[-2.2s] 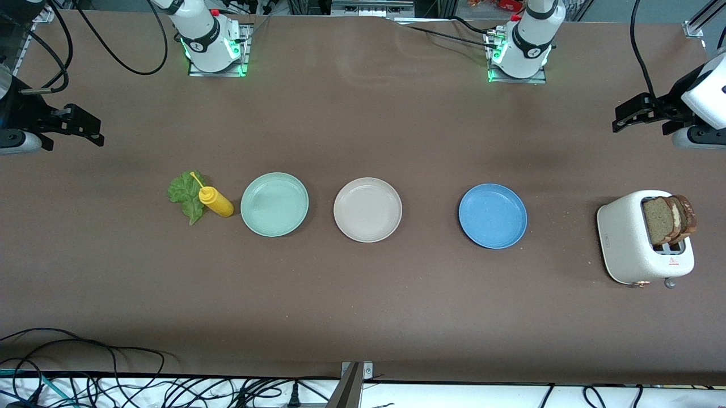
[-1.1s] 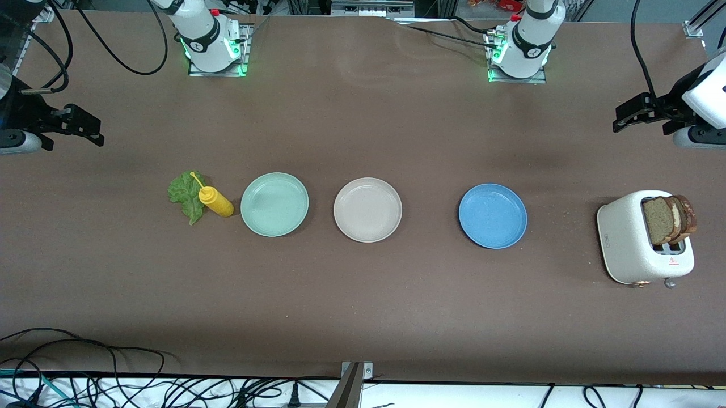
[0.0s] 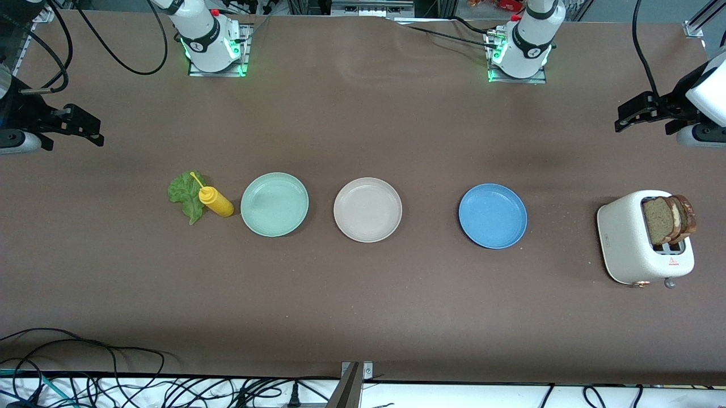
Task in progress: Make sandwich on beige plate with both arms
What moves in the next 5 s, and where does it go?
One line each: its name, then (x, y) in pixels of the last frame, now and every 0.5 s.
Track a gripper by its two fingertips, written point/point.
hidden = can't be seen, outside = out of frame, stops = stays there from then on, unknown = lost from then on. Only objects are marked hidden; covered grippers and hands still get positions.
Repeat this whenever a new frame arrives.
robot's left gripper: (617, 127)/(664, 130) (621, 127)/(668, 129) (623, 127)/(670, 129) (624, 127)/(671, 129) (623, 128)/(670, 130) (623, 128)/(670, 130) (627, 132)/(674, 133) (627, 132)/(673, 133) (632, 136)/(679, 135) (649, 165)/(694, 164) (655, 195)/(696, 197)

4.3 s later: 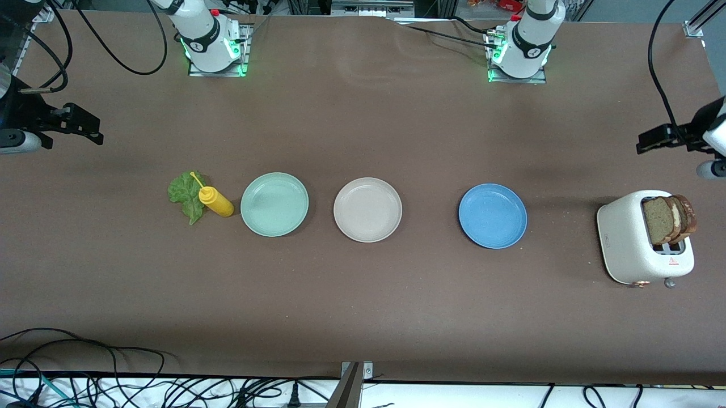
bread slice: (656, 221) (656, 221) (656, 221) (656, 221) (656, 221) (656, 221) (655, 221) (656, 221) (664, 224) (669, 225) (674, 229)
robot's left gripper: (639, 149)/(686, 147) (661, 182)/(704, 183) (647, 204)/(687, 206) (646, 211)/(685, 213) (642, 216)/(680, 217) (642, 218)/(672, 219) (649, 220)/(662, 220) (659, 220)/(663, 220) (675, 223)/(680, 223) (683, 220)/(688, 220) (683, 225)/(687, 226)

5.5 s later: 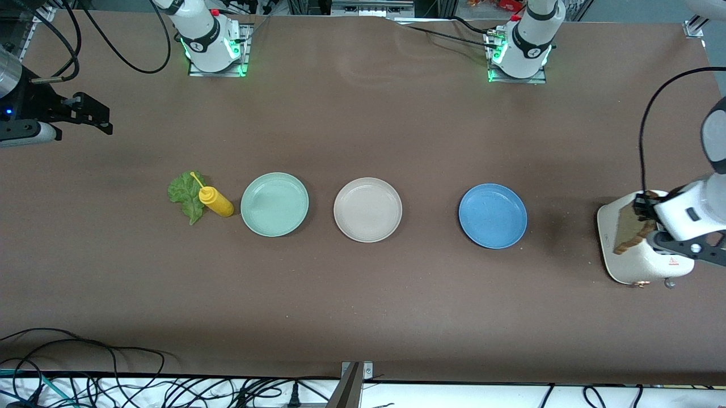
bread slice: (634, 228) (570, 222) (506, 214) (465, 208) (435, 203) (405, 198) (386, 195) (366, 194) (361, 198) stops
robot's left gripper: (641, 216)/(646, 217) (579, 214)/(583, 216) (514, 211)/(517, 213) (458, 204)/(461, 205) (429, 199)/(431, 200) (405, 195)/(408, 196) (388, 192)/(390, 193) (372, 199)/(374, 199) stops
robot's right gripper: (62, 136)/(108, 130) (59, 134)/(107, 129) (60, 132)/(107, 126) (58, 126)/(105, 121) (64, 128)/(112, 122) (72, 149)/(118, 146) (74, 156)/(120, 153) stops

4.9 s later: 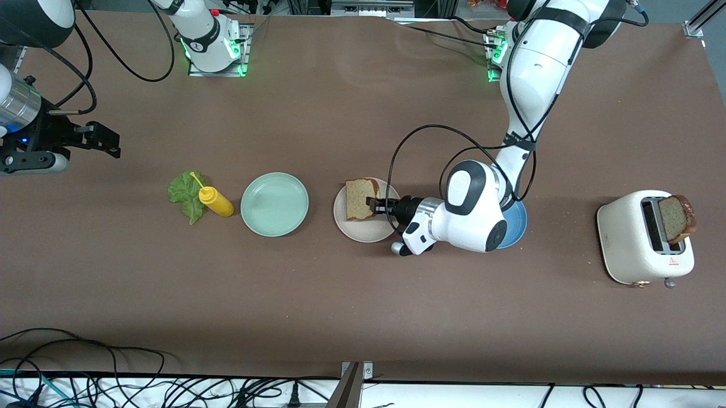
bread slice: (362, 199) (361, 205) (364, 206) (367, 208) stops
robot's left gripper: (366, 199)/(369, 199) (365, 205)/(367, 204) (361, 205)/(373, 204) (361, 208)/(381, 206) (372, 215)/(396, 214) (378, 220)/(401, 217) (397, 223)/(423, 224) (432, 229)/(460, 231) (473, 230)/(504, 231) (513, 234)/(547, 235) (554, 233)/(592, 233)
robot's right gripper: (70, 156)/(116, 154) (69, 156)/(116, 154) (69, 156)/(115, 154) (67, 156)/(113, 154) (65, 157)/(112, 155) (66, 158)/(113, 156) (69, 159)/(115, 160) (69, 159)/(115, 160) (68, 159)/(114, 160) (80, 175)/(123, 176) (115, 203)/(151, 204)

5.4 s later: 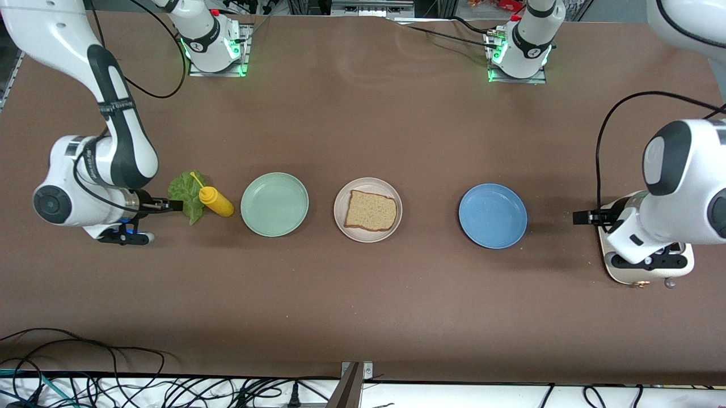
green lettuce leaf: (187, 196) (186, 196) (187, 193) (177, 196) (165, 201) (146, 195) (183, 187) (257, 190) (315, 200) (363, 211) (366, 212)
robot's left gripper: (578, 218)/(619, 218) (602, 191)/(646, 189) (618, 168)/(664, 164) (619, 146)/(667, 143) (622, 128)/(672, 126) (618, 119)/(667, 118) (617, 119)/(666, 118) (615, 124)/(662, 122) (618, 124)/(666, 122) (609, 128)/(655, 128) (612, 133)/(658, 132)
robot's right gripper: (147, 202)/(178, 205) (162, 197)/(190, 200) (172, 197)/(189, 198) (180, 198)/(182, 198) (171, 206)/(173, 206) (139, 204)/(141, 204) (169, 193)/(172, 193) (251, 193)/(253, 194) (319, 212)/(321, 213) (356, 211)/(357, 212) (358, 198)/(373, 211)

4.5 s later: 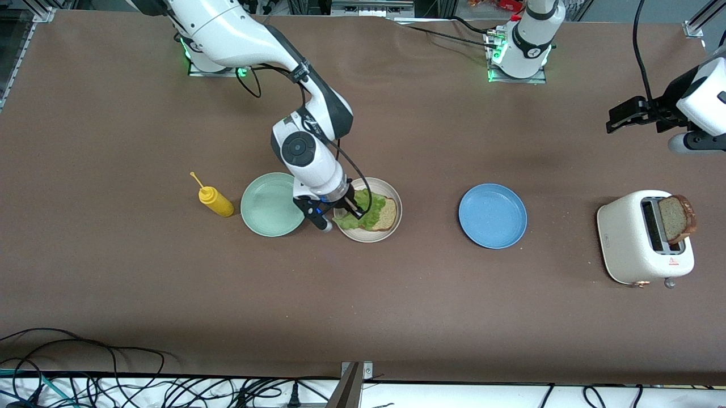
robot's right gripper: (354, 212)/(356, 213) (358, 199)/(372, 211) (334, 205)/(357, 224) (268, 215)/(297, 233) (210, 226)/(243, 243) (143, 215)/(183, 225) (98, 201)/(141, 206) (98, 196)/(142, 201) (103, 194)/(146, 194) (102, 189)/(139, 181) (96, 197)/(122, 176)

